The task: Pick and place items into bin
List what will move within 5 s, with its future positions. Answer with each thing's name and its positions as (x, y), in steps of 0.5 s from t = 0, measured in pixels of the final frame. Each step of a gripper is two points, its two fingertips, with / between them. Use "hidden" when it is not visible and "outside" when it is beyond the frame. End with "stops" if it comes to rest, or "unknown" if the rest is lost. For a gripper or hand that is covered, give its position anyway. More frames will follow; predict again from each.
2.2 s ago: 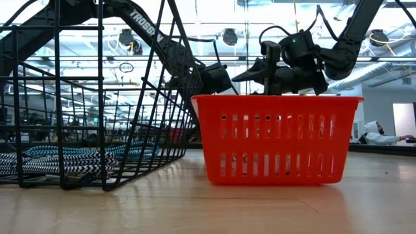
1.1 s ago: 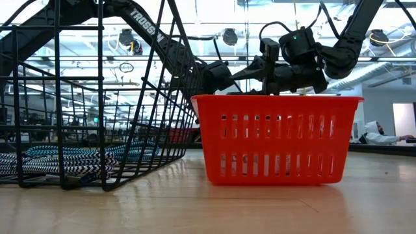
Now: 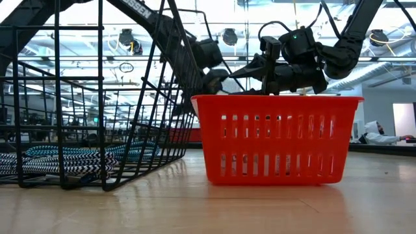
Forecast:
robot's left gripper: (214, 126)/(216, 125) (204, 99)/(205, 98) (216, 61)/(217, 60) (178, 35)/(178, 34) (171, 40)/(171, 39) (171, 38)/(171, 37) (175, 48)/(176, 47) (211, 72)/(211, 70) (235, 111)/(236, 110) (236, 140)/(237, 139) (240, 149)/(241, 149)
robot's right gripper: (232, 83)/(233, 100) (231, 81)/(232, 98) (231, 80)/(231, 97) (231, 79)/(230, 95) (230, 73)/(229, 89) (229, 75)/(227, 89) (255, 91)/(259, 99) (276, 115)/(284, 120) (277, 122)/(286, 127) (275, 120)/(283, 125) (273, 118)/(281, 124)

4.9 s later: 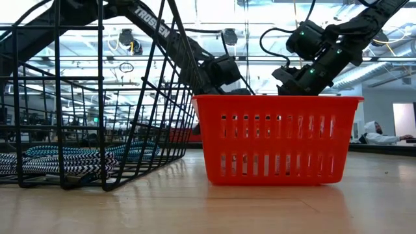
robot's left gripper: (239, 146)/(239, 146) (241, 151)/(241, 151) (240, 151)/(240, 151) (245, 154)/(245, 154) (250, 155)/(251, 155) (238, 114)/(238, 114) (235, 133)/(235, 133) (243, 154)/(244, 154) (249, 131)/(250, 130) (230, 139)/(230, 139) (230, 140)/(230, 140)
robot's right gripper: (273, 118)/(281, 124) (274, 119)/(282, 125) (288, 143)/(299, 148) (261, 137)/(269, 148) (248, 111)/(253, 126) (248, 114)/(252, 126) (258, 130)/(264, 141) (258, 133)/(265, 143) (257, 122)/(263, 132) (273, 135)/(282, 142) (267, 145)/(276, 152)

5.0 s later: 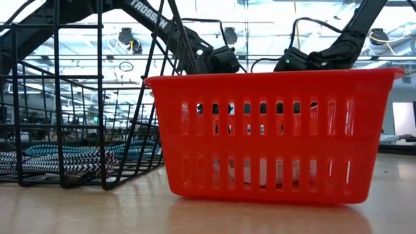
robot's left gripper: (230, 140)/(230, 140) (228, 143)/(228, 143) (230, 153)/(230, 153) (231, 156)/(232, 156) (235, 158)/(236, 157) (239, 157)/(239, 157) (239, 157)/(240, 156) (242, 142)/(244, 141) (239, 143)/(240, 142) (249, 136)/(250, 135) (248, 136)/(249, 136)
robot's right gripper: (267, 145)/(276, 152) (263, 140)/(271, 148) (270, 146)/(279, 154) (259, 136)/(267, 145) (240, 110)/(245, 120) (249, 125)/(255, 134) (254, 132)/(255, 133) (261, 116)/(261, 116) (257, 115)/(258, 116) (254, 111)/(258, 118) (259, 126)/(266, 132)

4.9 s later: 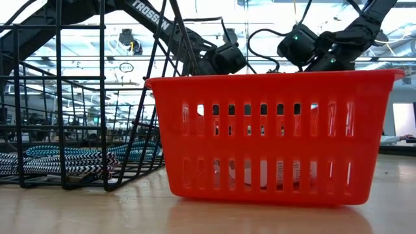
robot's left gripper: (248, 136)/(248, 136) (248, 135)/(248, 135) (257, 131)/(258, 130) (261, 133)/(261, 132) (260, 153)/(261, 153) (253, 158)/(254, 158) (259, 148)/(259, 148) (234, 143)/(234, 143) (238, 145)/(238, 145) (238, 147)/(238, 147) (239, 132)/(240, 132)
robot's right gripper: (259, 126)/(266, 132) (266, 133)/(274, 138) (285, 133)/(288, 135) (300, 142)/(301, 143) (287, 149)/(288, 149) (266, 133)/(266, 133) (261, 127)/(261, 127) (274, 135)/(274, 135) (278, 152)/(278, 152) (273, 158)/(273, 158) (272, 158)/(272, 158)

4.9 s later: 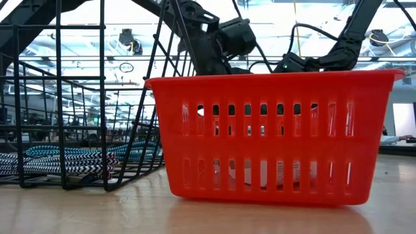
robot's left gripper: (240, 132)/(240, 132) (241, 147)/(241, 147) (239, 154)/(239, 154) (239, 155)/(240, 155) (226, 155)/(226, 155) (234, 152)/(234, 152) (227, 149)/(227, 149) (222, 122)/(222, 122) (211, 95)/(211, 95) (212, 32)/(212, 30) (175, 24)/(175, 22)
robot's right gripper: (272, 158)/(272, 158) (271, 158)/(271, 158) (267, 155)/(267, 155) (272, 151)/(272, 151) (260, 120)/(260, 120) (252, 116)/(252, 116) (251, 115)/(251, 115) (254, 112)/(254, 112) (260, 97)/(260, 98) (253, 73)/(254, 77) (250, 71)/(252, 76)

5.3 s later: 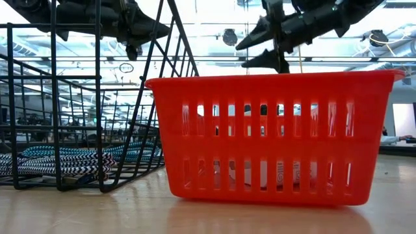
robot's left gripper: (171, 31)/(171, 29) (171, 31)/(171, 29) (171, 31)/(170, 29) (170, 33)/(170, 31) (170, 34)/(170, 32) (170, 36)/(170, 34) (169, 38)/(169, 36) (169, 39)/(169, 37) (169, 42)/(169, 40) stops
robot's right gripper: (238, 47)/(243, 64) (241, 61)/(248, 79) (243, 88)/(252, 100) (240, 106)/(251, 113) (238, 127)/(250, 131) (243, 123)/(244, 124) (276, 76)/(277, 77) (340, 42)/(341, 45) outside outside outside

